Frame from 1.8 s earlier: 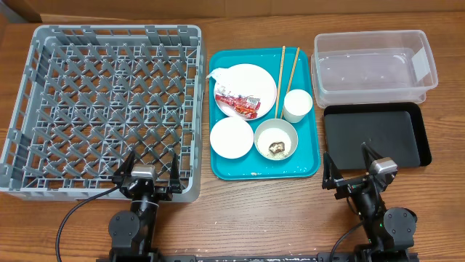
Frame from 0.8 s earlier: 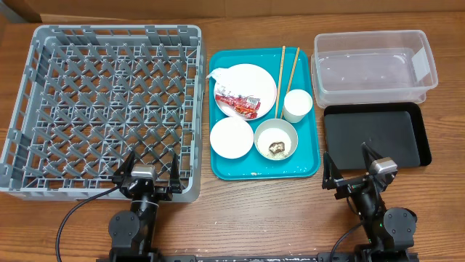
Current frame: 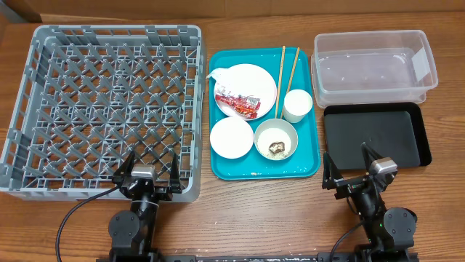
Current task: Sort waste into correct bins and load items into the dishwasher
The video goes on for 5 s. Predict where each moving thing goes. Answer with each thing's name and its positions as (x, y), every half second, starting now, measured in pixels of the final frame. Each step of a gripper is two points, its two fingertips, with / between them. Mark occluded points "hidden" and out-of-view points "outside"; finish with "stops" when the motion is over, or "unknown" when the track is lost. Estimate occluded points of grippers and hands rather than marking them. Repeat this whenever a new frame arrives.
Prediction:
red snack wrapper: (238, 104) (238, 104) (238, 104) (238, 104) (238, 104) (238, 104) (238, 104) (238, 104) (290, 71) (341, 37) (345, 45)
crumpled white napkin: (224, 78) (224, 78) (224, 78) (224, 78) (224, 78) (224, 78) (224, 78) (224, 78) (284, 62) (344, 45) (354, 57)
robot's right gripper: (326, 153)/(362, 144) (327, 152)/(363, 143) (324, 155)/(360, 138) (314, 91)/(349, 74) (257, 44)/(286, 43) (227, 83)/(257, 75) (236, 96)/(261, 79) (235, 105)/(252, 93) (249, 94)/(250, 94) (350, 33)/(350, 33) (339, 59)/(360, 70)

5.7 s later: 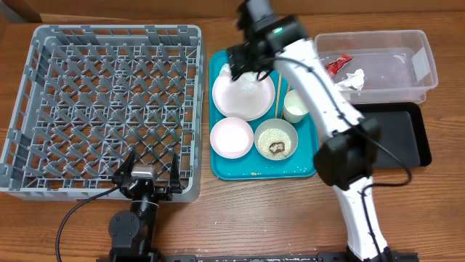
crumpled white napkin: (237, 76) (237, 76) (235, 76) (299, 60) (368, 42) (361, 61) (355, 74) stops
grey bowl: (276, 139) (276, 139) (276, 139) (276, 139) (276, 139) (276, 139) (276, 139) (276, 139) (282, 136) (294, 130) (319, 123)
brown food scrap: (277, 148) (277, 148) (277, 148) (277, 148) (277, 148) (277, 148) (277, 148) (277, 148) (284, 143) (298, 135) (324, 128)
white rice: (275, 143) (275, 143) (275, 143) (275, 143) (275, 143) (275, 143) (275, 143) (275, 143) (281, 140) (292, 134) (319, 128)
robot's right gripper: (233, 69)/(259, 64) (235, 85)/(259, 78) (237, 86)/(252, 82) (256, 89)/(257, 89) (367, 53)/(371, 55) (346, 47)/(366, 56) (271, 74)/(287, 78) (251, 118)/(270, 122) (258, 132)/(264, 134) (268, 139)/(268, 140) (313, 110)/(313, 110)

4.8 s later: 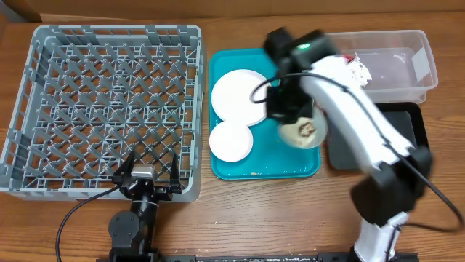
grey bowl: (302, 127) (354, 117) (360, 122) (363, 120) (371, 113) (372, 108) (337, 121) (303, 133) (292, 142) (297, 146) (297, 146)
brown food scrap: (307, 130) (360, 124) (365, 134) (372, 146) (384, 152) (384, 153) hidden hidden hidden (384, 153) hidden
white rice: (300, 130) (357, 124) (364, 135) (364, 144) stops
robot's right gripper: (283, 122)/(283, 122) (352, 104)/(352, 104) (349, 120)/(349, 120) (368, 115)/(368, 115) (377, 105)/(377, 105) (381, 100)/(381, 100) (373, 97)/(373, 97) (287, 109)/(287, 109) (276, 141)/(276, 141) (270, 141)/(278, 141) (277, 96)/(293, 96)

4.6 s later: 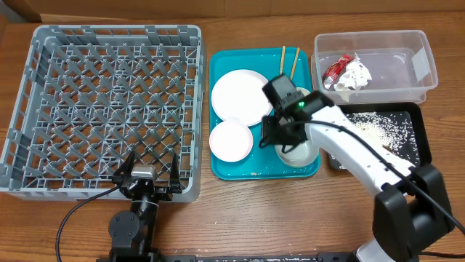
white cup: (299, 104) (297, 103) (295, 101) (294, 103) (287, 79) (278, 66) (264, 70) (252, 74) (244, 79) (235, 84) (238, 83)
robot's left gripper: (134, 153)/(173, 155) (134, 153)/(173, 155) (134, 153)/(173, 155) (133, 152)/(172, 153) (136, 145)/(162, 142) (172, 74)/(194, 72) (223, 80)/(225, 61) (231, 95)/(230, 70) (235, 95)/(234, 76) stops
robot's right gripper: (266, 134)/(276, 135) (287, 96)/(302, 97) (304, 98)/(314, 103) (308, 108)/(308, 108) (305, 67)/(305, 67) (296, 73)/(297, 73) (288, 69)/(288, 69) (261, 81)/(261, 81) (248, 90)/(248, 90) (245, 86)/(245, 86) (243, 86)/(243, 86)

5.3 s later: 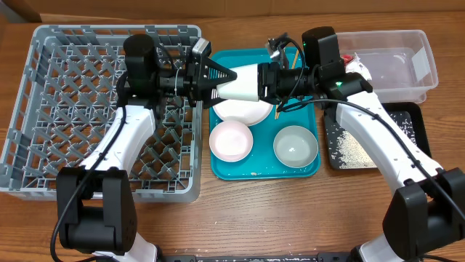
white cup: (239, 83) (200, 64) (164, 45) (150, 30) hidden (105, 15) (139, 90) (159, 145) (168, 151) (171, 154) (173, 156)
robot's left gripper: (237, 92)/(236, 78) (204, 65)/(202, 60) (164, 58)/(160, 49) (131, 20)/(122, 4) outside (108, 17)/outside (124, 106)/(145, 92) (145, 145)/(169, 140) (156, 148)/(178, 144) (148, 152)/(182, 146) (171, 113)/(203, 109)
robot's right gripper: (235, 84)/(243, 89) (274, 74)/(284, 85) (286, 85)/(299, 96) (286, 86)/(300, 96) (286, 87)/(301, 97) (286, 88)/(302, 98) (286, 90)/(304, 100) (287, 93)/(307, 104) (287, 94)/(307, 104) (287, 93)/(308, 104) (308, 82)/(337, 94)

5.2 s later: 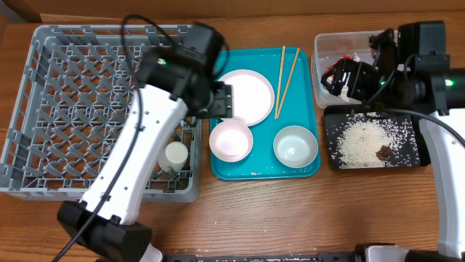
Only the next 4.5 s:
grey bowl: (296, 146) (296, 146) (296, 146) (296, 146) (296, 146) (296, 146) (296, 146) (295, 147) hidden (155, 31)
robot's left gripper: (196, 111)/(228, 109) (252, 121)/(272, 119) (264, 144)/(277, 143) (268, 143)/(279, 143) (270, 145)/(276, 145) (270, 144)/(275, 144) (274, 142)/(276, 142) (273, 144)/(273, 144) (229, 69)/(229, 69) (153, 34)/(154, 34)
robot's right gripper: (323, 81)/(357, 93) (327, 86)/(362, 99) (328, 89)/(363, 103) (328, 89)/(363, 103) (338, 83)/(373, 100) (375, 72)/(407, 94) (387, 70)/(418, 95) stops

